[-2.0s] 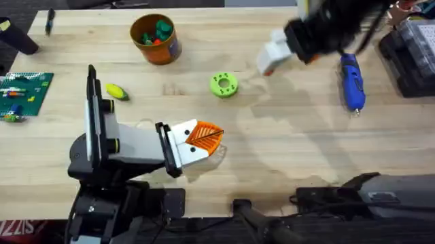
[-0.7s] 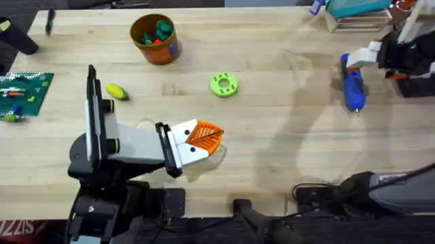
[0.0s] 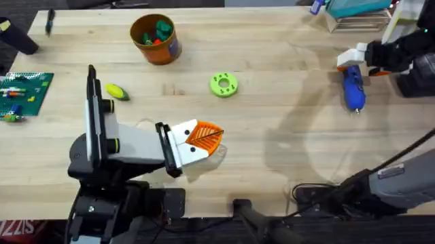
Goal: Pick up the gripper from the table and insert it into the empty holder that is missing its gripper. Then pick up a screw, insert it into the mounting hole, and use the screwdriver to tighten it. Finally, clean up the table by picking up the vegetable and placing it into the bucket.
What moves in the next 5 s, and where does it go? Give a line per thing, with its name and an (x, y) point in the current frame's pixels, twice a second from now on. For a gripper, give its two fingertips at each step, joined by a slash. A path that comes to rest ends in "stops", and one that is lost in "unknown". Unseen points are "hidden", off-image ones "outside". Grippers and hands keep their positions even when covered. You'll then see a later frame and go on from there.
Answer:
blue electric screwdriver: (353, 83) (352, 84) (352, 86) (357, 87) (384, 82) (390, 72) (371, 62) (352, 63) (310, 61) (259, 61) (208, 61)
right gripper: (338, 69)/(370, 75) (339, 72)/(367, 77) (341, 74)/(364, 80) (347, 75)/(367, 78) (374, 66)/(392, 61) (377, 60)/(399, 45) (350, 69)/(378, 42) (325, 85)/(343, 47) (286, 87)/(292, 43) (241, 86)/(246, 44) (197, 86)/(200, 45)

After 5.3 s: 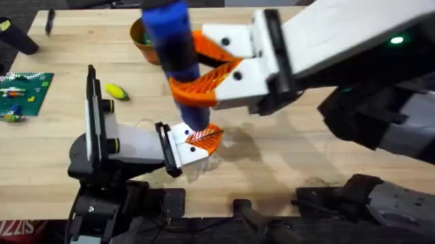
blue electric screwdriver: (177, 61) (170, 69) (163, 76) (158, 82) (157, 82) (158, 82) (159, 81) (159, 80) (159, 70) (166, 56) (193, 33)
right gripper: (170, 85)/(172, 46) (163, 93)/(164, 52) (156, 100)/(156, 59) (151, 106)/(149, 64) (150, 105)/(149, 64) (150, 103)/(149, 64) (151, 102)/(150, 63) (150, 100)/(150, 61) (152, 96)/(152, 53) (159, 84)/(160, 38) (193, 47)/(195, 15)

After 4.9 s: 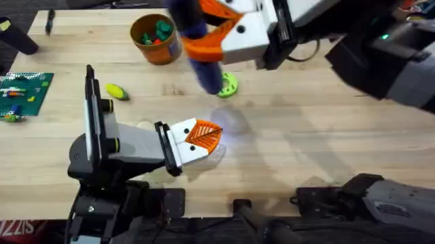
blue electric screwdriver: (193, 33) hidden (268, 54) hidden (268, 54) stops
yellow and green toy corn: (117, 91) (117, 91) (117, 91) (117, 91) (117, 91) hidden hidden hidden (117, 91) (113, 87) (114, 51)
left gripper: (222, 127)/(222, 131) (221, 127)/(222, 130) (221, 126)/(222, 129) (216, 118)/(225, 139) (196, 110)/(218, 130) (178, 99)/(198, 106) (144, 102)/(169, 90) (120, 108)/(148, 87) (114, 107)/(135, 88) (109, 96)/(124, 85) (110, 58)/(126, 48)
right gripper: (183, 45)/(186, 11) (233, 57)/(232, 31) (264, 64)/(259, 44) (263, 78)/(263, 34) (267, 69)/(293, 27) (280, 73)/(315, 46) (300, 79)/(312, 64) (309, 77)/(309, 70) stops

